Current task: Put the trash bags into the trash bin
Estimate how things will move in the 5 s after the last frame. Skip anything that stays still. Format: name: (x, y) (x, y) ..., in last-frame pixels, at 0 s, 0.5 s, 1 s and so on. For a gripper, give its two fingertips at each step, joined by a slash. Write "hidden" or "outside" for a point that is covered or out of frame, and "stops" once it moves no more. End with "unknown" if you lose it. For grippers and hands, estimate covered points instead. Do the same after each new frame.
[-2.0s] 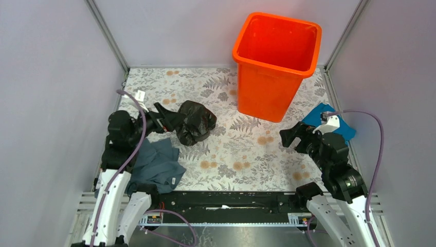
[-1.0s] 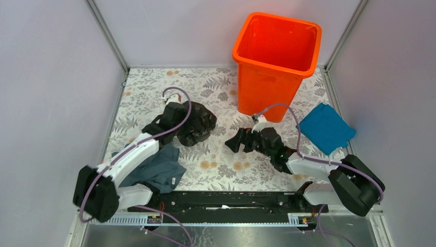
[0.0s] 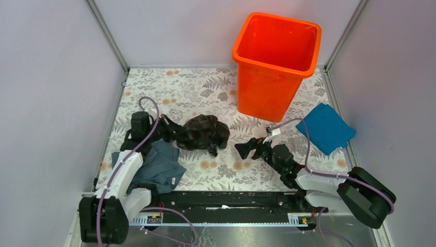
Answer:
black trash bag: (203, 134) (205, 137) (208, 136) (207, 136) (208, 137) (208, 139) (212, 140) (208, 139) (202, 148) (214, 155) (230, 151)
robot's left gripper: (190, 129)/(190, 129) (209, 115)/(209, 115) (212, 118)/(212, 118) (192, 108)/(192, 108) (181, 111)/(181, 111) (190, 120)/(190, 120) (193, 117)/(193, 117) (180, 117)/(187, 117) (161, 118)/(178, 118) (182, 125)/(193, 125) (222, 154)/(228, 158)
robot's right gripper: (236, 144)/(249, 141) (230, 149)/(242, 143) (212, 156)/(227, 146) (236, 144)/(236, 144) (252, 132)/(252, 132) (234, 155)/(246, 146) (211, 174)/(226, 160) (220, 158)/(220, 158) (211, 149)/(211, 149) (245, 131)/(245, 131) (256, 129)/(256, 129)

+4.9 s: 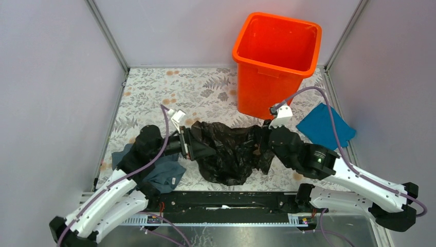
black trash bag: (230, 151) (232, 151) (231, 144) (225, 115) (218, 107) (214, 131) (208, 143) (206, 139) (206, 139) (213, 140) (222, 140)
robot's left gripper: (210, 147)/(216, 150) (239, 152)/(249, 155) (231, 128)/(231, 128) (201, 78)/(201, 78) (205, 120)/(205, 120) (199, 146)/(199, 146) (194, 99)/(194, 99) (208, 107)/(208, 107) (206, 101)/(206, 101) (200, 103)/(214, 105) (168, 116)/(185, 116)
robot's right gripper: (256, 130)/(256, 130) (254, 131)/(254, 131) (257, 132)/(257, 132) (243, 93)/(243, 93) (232, 136)/(232, 136) (233, 151)/(233, 151) (230, 124)/(246, 117) (237, 160)/(254, 149) (247, 153)/(264, 145) (260, 134)/(260, 134) (274, 134)/(274, 134)

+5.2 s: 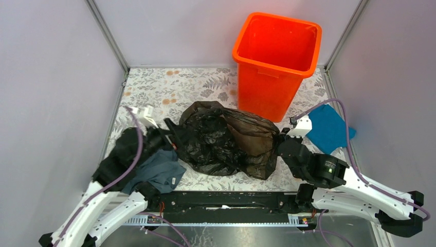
black trash bag: (226, 140) (226, 140) (226, 141) (226, 141) (218, 138) (188, 105) (176, 73) (194, 112) (187, 111) (193, 123) (195, 131)
robot's left gripper: (180, 132)/(195, 130) (196, 137)/(202, 136) (194, 136)/(202, 134) (193, 134)/(201, 132) (191, 133)/(191, 133) (137, 22)/(137, 22) (169, 119)/(169, 119) (144, 72)/(144, 72) (122, 103)/(122, 103) (171, 73)/(171, 73) (214, 77)/(214, 77)
robot's right gripper: (274, 136)/(274, 136) (272, 136)/(272, 136) (271, 137)/(271, 137) (269, 137)/(269, 137) (264, 145)/(264, 145) (208, 64)/(208, 64) (226, 118)/(226, 118) (225, 94)/(225, 94) (245, 119)/(245, 119) (252, 116)/(252, 116) (230, 110)/(231, 109)

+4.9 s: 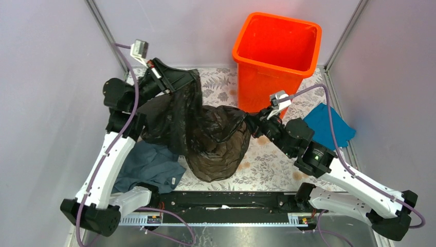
black trash bag: (193, 130) (198, 134) (196, 138) (204, 138) (219, 139) (239, 127) (249, 121) (247, 119) (257, 124) (264, 108) (289, 81)
robot's left gripper: (199, 72)/(199, 72) (227, 84)/(227, 84) (238, 93)/(238, 93) (248, 93)/(248, 93) (188, 97)/(201, 101) (181, 129)/(196, 132) (204, 152)/(209, 147) (217, 145)/(218, 144) (224, 125)/(223, 125) (231, 81)/(231, 81) (274, 19)/(274, 19)
robot's right gripper: (241, 115)/(242, 114) (216, 108)/(227, 99) (209, 111)/(224, 100) (217, 109)/(217, 108) (243, 116)/(243, 116) (251, 84)/(251, 84) (250, 82)/(250, 82) (258, 78)/(258, 78) (270, 85)/(270, 85) (289, 77)/(289, 77) (323, 35)/(323, 35)

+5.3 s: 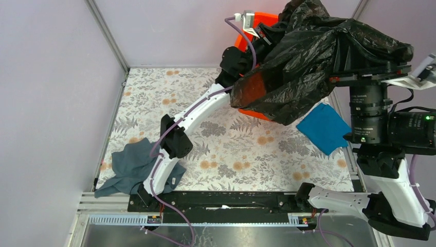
black trash bag: (308, 63) (280, 53) (280, 39) (279, 42) (283, 48) (286, 50) (293, 52) (295, 53) (295, 54) (289, 53) (273, 51)
orange trash bin: (275, 65) (275, 65) (275, 65) (276, 65) (284, 65) (293, 67) (292, 67) (293, 68) (290, 69) (279, 74) (259, 88)
robot's left gripper: (298, 26)/(298, 26) (269, 37)/(278, 36) (228, 31)/(239, 28) (228, 52)/(237, 47) (238, 50)/(238, 50) (224, 59)/(226, 57) (238, 57)/(244, 50) (254, 57)/(255, 51) (255, 54)/(256, 52) (238, 69)/(239, 67) (219, 93)/(219, 91)
robot's right gripper: (338, 29)/(338, 29) outside outside (285, 9)/(285, 9) outside outside outside (316, 1)/(316, 1) (318, 2)/(318, 2) outside outside

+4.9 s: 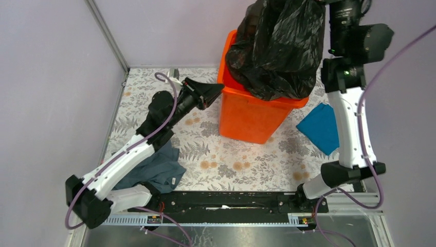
black trash bag: (278, 49) (260, 58) (259, 58) (258, 57) (254, 61) (251, 71) (251, 72) (250, 71) (244, 66) stops
orange trash bin: (262, 86) (251, 92) stops
robot's left gripper: (223, 87)/(224, 85) (212, 101)/(212, 99) (189, 100)/(200, 104) (228, 67)/(238, 73) (221, 70)/(233, 70) (192, 71)/(207, 72) (214, 71)/(228, 76) (230, 73)/(230, 73) (218, 67)/(218, 67) (227, 69)/(227, 69) (218, 70)/(218, 70)
robot's right gripper: outside outside (264, 8)/(264, 8) outside (250, 13)/(250, 13) (243, 33)/(243, 33) (242, 35)/(242, 35) (244, 37)/(245, 37) (263, 52)/(279, 54) (260, 56)/(278, 51) (278, 66)/(278, 66)

